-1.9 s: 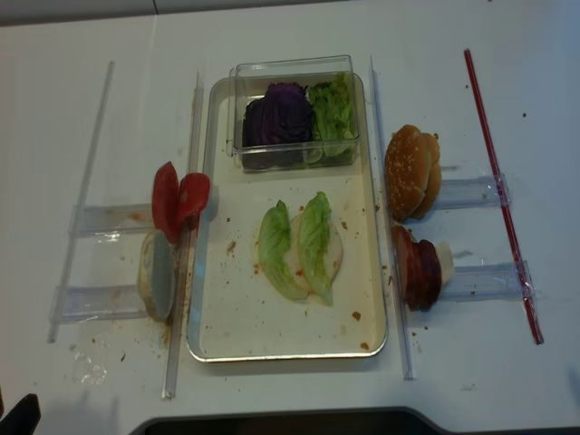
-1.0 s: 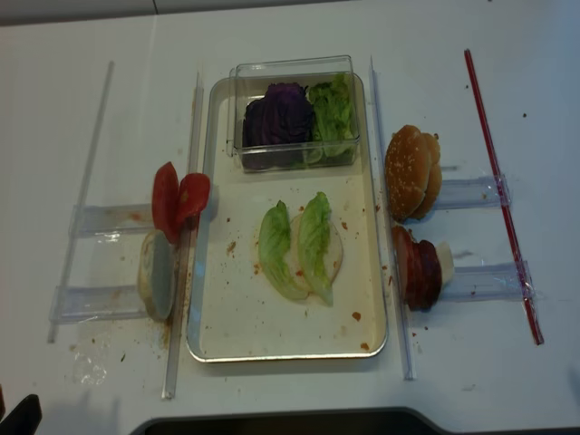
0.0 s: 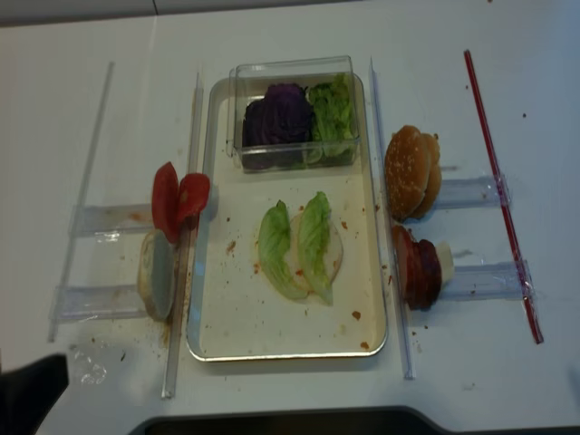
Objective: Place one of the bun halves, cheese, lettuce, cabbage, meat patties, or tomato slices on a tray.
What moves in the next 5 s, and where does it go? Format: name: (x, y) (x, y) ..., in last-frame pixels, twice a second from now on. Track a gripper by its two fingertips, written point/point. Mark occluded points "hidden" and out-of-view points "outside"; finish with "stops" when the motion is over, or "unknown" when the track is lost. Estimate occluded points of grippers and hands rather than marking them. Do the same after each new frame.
red tomato slice: (191, 199) (191, 199) (191, 199) (191, 199) (191, 199) (191, 199) (190, 199) (187, 196) (190, 182) (213, 165) (247, 186)
black robot gripper: (0, 353)/(65, 357) (126, 256)/(133, 236) (155, 209)/(183, 204) (166, 193)/(210, 194) (169, 194)/(222, 198) (170, 202)/(222, 207) (174, 203)/(217, 209) (179, 201)/(198, 205) (184, 180)/(196, 184) (208, 156)/(219, 159) (242, 176)/(254, 178)

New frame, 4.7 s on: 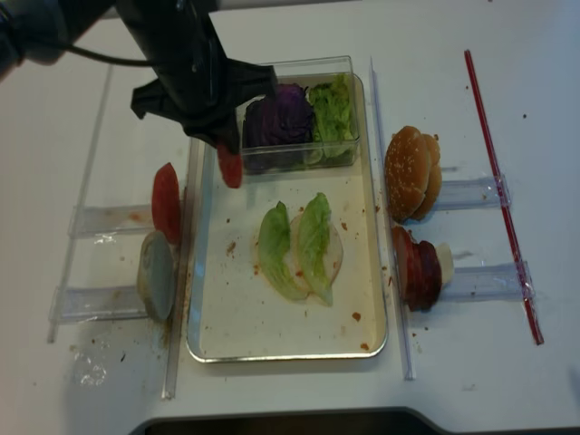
red tomato slice: (229, 161) (261, 206) (295, 250) (300, 212) (305, 206) (309, 205) (304, 213) (302, 219) (300, 233) (303, 239) (304, 243)
black robot gripper: (224, 151)/(236, 153) (256, 195)/(268, 197) (292, 244)/(303, 244) (297, 214)/(307, 209) (302, 208)/(312, 201) (305, 205)/(315, 197) (301, 215)/(309, 206) (298, 222)/(306, 213) (296, 235)/(305, 226) (299, 239)/(307, 230) (299, 246)/(309, 233)

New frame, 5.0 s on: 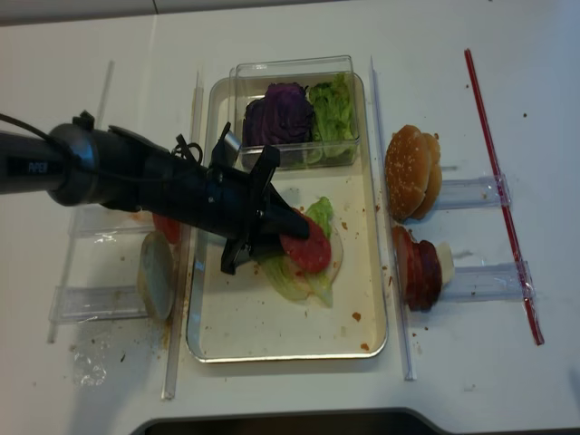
black robot gripper: (299, 247)/(309, 233) (295, 258)/(310, 233) (292, 256)/(309, 231) (290, 246)/(306, 224) (284, 236)/(300, 216) (262, 225)/(280, 209) (240, 214)/(259, 202) (175, 192)/(199, 185) (105, 169)/(135, 168) (56, 181)/(85, 179) (14, 308)/(55, 285)

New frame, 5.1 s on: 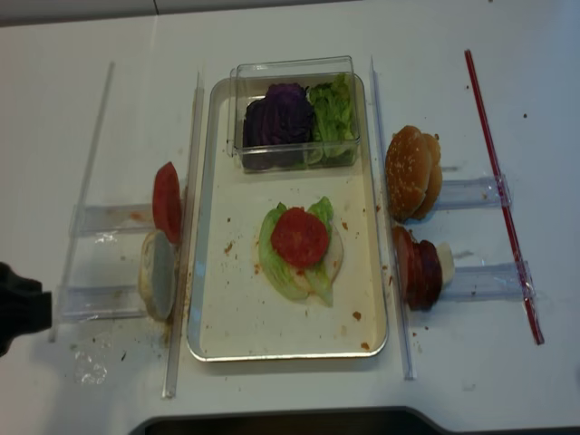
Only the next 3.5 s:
black robot gripper: (5, 348)/(49, 319) (16, 362)/(25, 404) (0, 388)/(10, 406) (0, 391)/(25, 395) (0, 389)/(29, 393) stops

